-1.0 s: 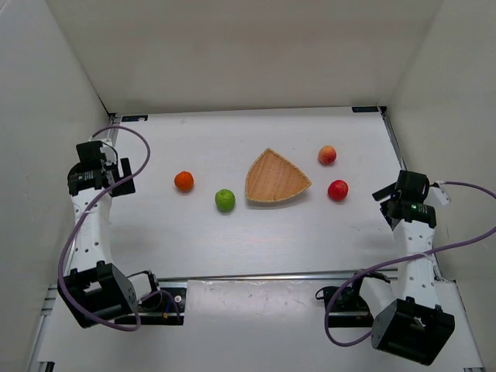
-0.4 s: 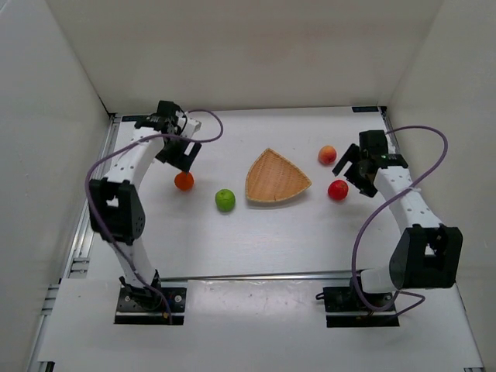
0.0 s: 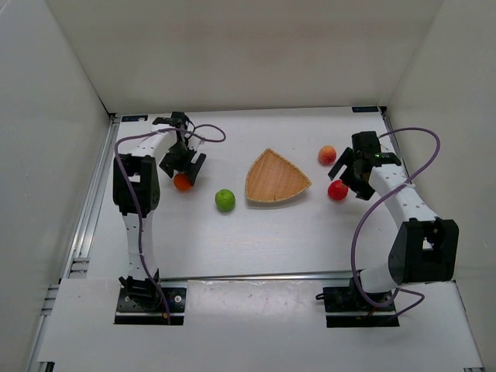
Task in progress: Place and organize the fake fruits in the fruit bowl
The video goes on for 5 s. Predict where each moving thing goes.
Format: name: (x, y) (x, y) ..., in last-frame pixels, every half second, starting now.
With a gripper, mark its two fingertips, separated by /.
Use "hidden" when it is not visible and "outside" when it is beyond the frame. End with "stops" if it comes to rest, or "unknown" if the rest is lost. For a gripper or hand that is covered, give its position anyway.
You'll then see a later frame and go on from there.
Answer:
orange fruit: (183, 181) (189, 170) hidden (270, 181) (270, 180) (269, 180) stops
green apple: (225, 200) (225, 200) (225, 200) (225, 200) (225, 200) (225, 200) (225, 200) (223, 200) (232, 180) (249, 184) (253, 184)
red apple: (338, 190) (338, 190) (338, 190) (339, 191) (336, 172) (302, 179) (287, 179) stops
robot's left gripper: (173, 177)/(193, 184) (181, 176)/(196, 182) (256, 159)/(267, 171) (265, 167)/(277, 182) (233, 136)/(250, 152) (188, 166)/(208, 177) (211, 190)/(227, 203) (217, 200)/(229, 210) (224, 182)/(237, 191) (248, 184)/(258, 194) (246, 175)/(260, 190)
robot's right gripper: (334, 179)/(357, 195) (335, 181)/(357, 196) (331, 183)/(354, 196) (331, 187)/(348, 196) (337, 178)/(353, 186) (281, 179)/(297, 180) (274, 175)/(298, 177) (290, 161)/(316, 167) (297, 177)/(322, 183) (328, 168)/(350, 183) (325, 151)/(346, 162)

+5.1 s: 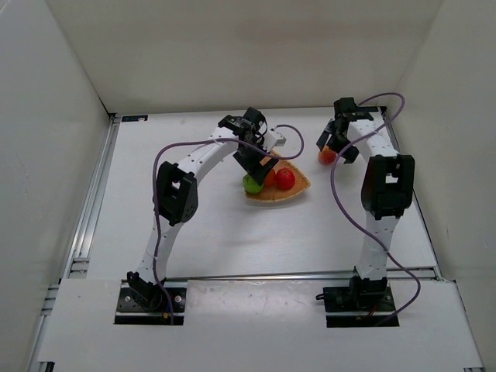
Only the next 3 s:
peach: (327, 155) (328, 156) (317, 156) (271, 155) (270, 161) stops
robot's left gripper: (248, 169)/(262, 184) (242, 167)/(256, 181) (231, 160)/(247, 175) (209, 154)/(228, 167) (200, 152)/(220, 164) (126, 162)/(152, 162) (121, 173)/(147, 169)
robot's right gripper: (324, 151)/(345, 162) (325, 153)/(338, 161) (322, 152)/(335, 159) (264, 155)/(278, 158) (263, 146)/(286, 151) (367, 158)/(389, 175) (371, 176)/(392, 194)

